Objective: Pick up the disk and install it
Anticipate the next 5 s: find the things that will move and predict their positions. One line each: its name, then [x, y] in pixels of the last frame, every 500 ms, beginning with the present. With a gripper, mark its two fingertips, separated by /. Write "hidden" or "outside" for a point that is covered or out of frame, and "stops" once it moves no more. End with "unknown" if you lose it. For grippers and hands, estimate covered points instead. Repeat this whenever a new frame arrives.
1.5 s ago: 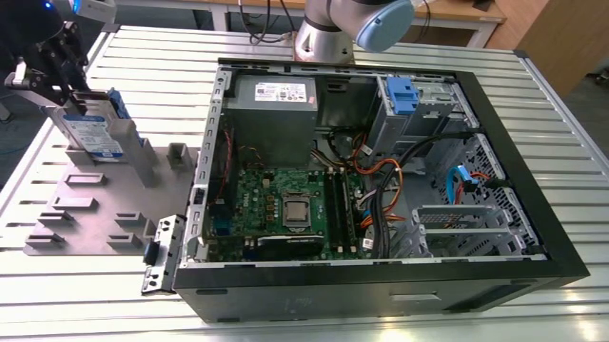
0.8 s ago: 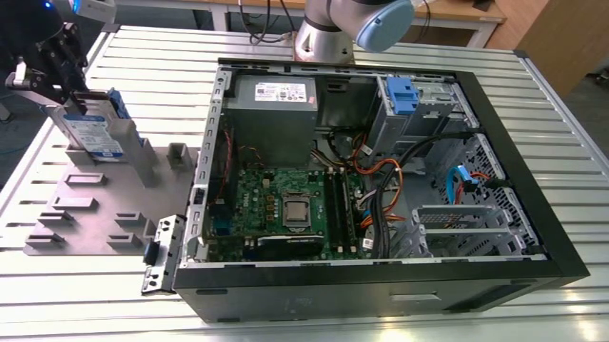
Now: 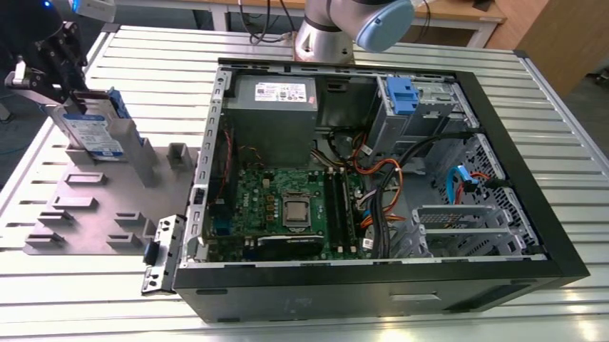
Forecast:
hard disk in blue caddy: [97, 128] [97, 127] [96, 126] [96, 125] [96, 125] [95, 124] [94, 121] [93, 120] [92, 119] stops
gripper: [91, 107]/[84, 119] [91, 107]/[84, 119] [89, 105]/[83, 117] [89, 105]/[83, 117] [89, 105]/[83, 117] [88, 104]/[82, 116] [86, 100]/[80, 112] [84, 96]/[77, 109] stops

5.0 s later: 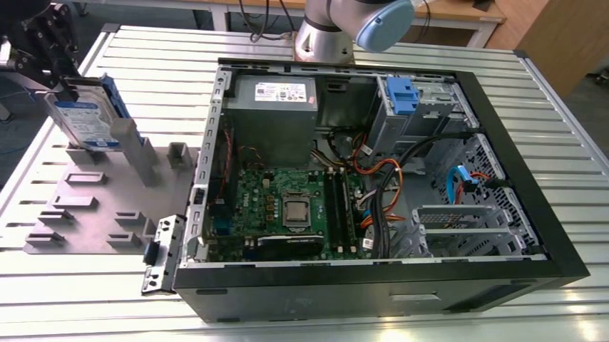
hard disk in blue caddy: [90, 116] [90, 115] [89, 114] [88, 113] [88, 111] [86, 108] [84, 105] [82, 101] [79, 98] [77, 95] [77, 92]
gripper: [83, 95]/[76, 107] [82, 94]/[75, 106] [82, 93]/[75, 105] [81, 92]/[74, 105] [80, 90]/[73, 102] [78, 86]/[70, 98] [74, 81]/[67, 94] [71, 76]/[63, 88] [69, 73]/[61, 85] [68, 71]/[60, 83] [67, 69]/[58, 81]

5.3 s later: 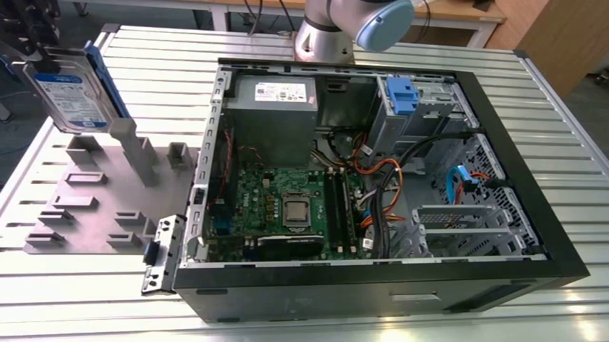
hard disk in blue caddy: [76, 91] [74, 89] [73, 87] [72, 85] [71, 83] [69, 80] [68, 78] [66, 75] [65, 73] [64, 70] [63, 68]
gripper: [66, 67]/[58, 80] [65, 66]/[57, 78] [63, 63]/[55, 75] [61, 60]/[53, 72] [60, 57]/[51, 70] [58, 55]/[49, 67] [56, 51]/[47, 64] [54, 49]/[45, 61] [52, 46]/[43, 58] [51, 43]/[41, 55] [49, 41]/[40, 53]

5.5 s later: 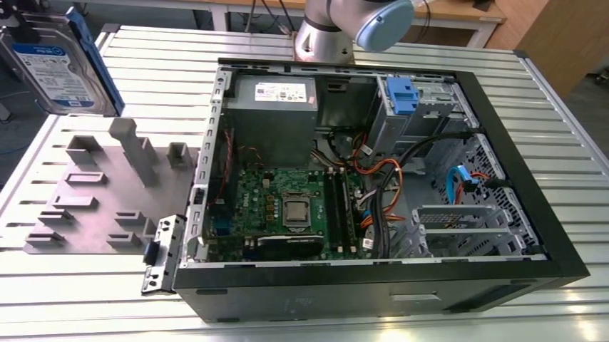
hard disk in blue caddy: [62, 66] [61, 63] [60, 61] [59, 59] [57, 57] [56, 54] [54, 51] [52, 46] [49, 41] [45, 34] [41, 26]
gripper: [48, 38]/[38, 51] [47, 36]/[37, 49] [45, 34]/[35, 46] [43, 31]/[33, 43] [41, 28]/[31, 40] [39, 25]/[29, 37] [37, 20]/[26, 32] [33, 15]/[23, 27] [29, 8]/[18, 20] outside/[11, 9] outside

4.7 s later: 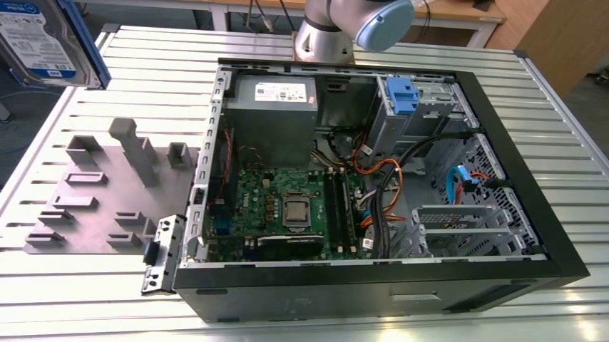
hard disk in blue caddy: [43, 30] [39, 23] [36, 16] [33, 11] [33, 11] [34, 11] [36, 11] [41, 11] [47, 12] [53, 12] [60, 13]
gripper: outside/[8, 5] outside outside outside outside outside outside outside outside outside outside

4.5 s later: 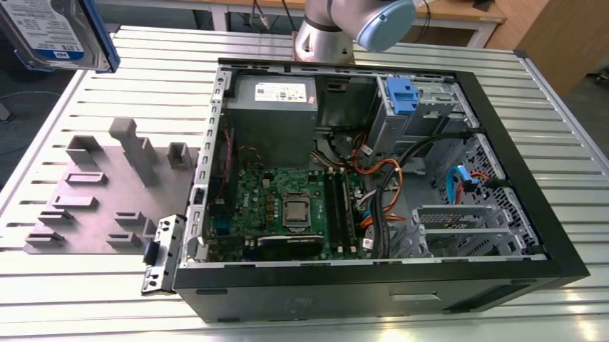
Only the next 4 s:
hard disk in blue caddy: [53, 12] [60, 13] [67, 13] [74, 13] [81, 13] [88, 13] [96, 14] [104, 14] [111, 14]

